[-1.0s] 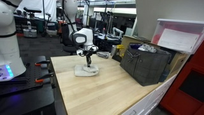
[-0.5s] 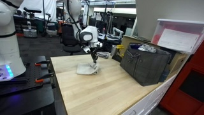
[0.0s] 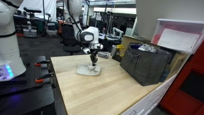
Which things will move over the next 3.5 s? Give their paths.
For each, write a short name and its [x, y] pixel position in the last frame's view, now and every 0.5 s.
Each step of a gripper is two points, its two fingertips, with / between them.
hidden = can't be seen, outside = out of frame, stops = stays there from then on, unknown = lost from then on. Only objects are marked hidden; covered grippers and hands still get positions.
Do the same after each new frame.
gripper: [94, 66]/[94, 66] [90, 66]/[89, 66] [91, 58]/[89, 55] [86, 50]/[83, 46] [85, 50]/[83, 45] [87, 42]/[84, 38] [90, 34]/[87, 31] [92, 29]/[89, 26]

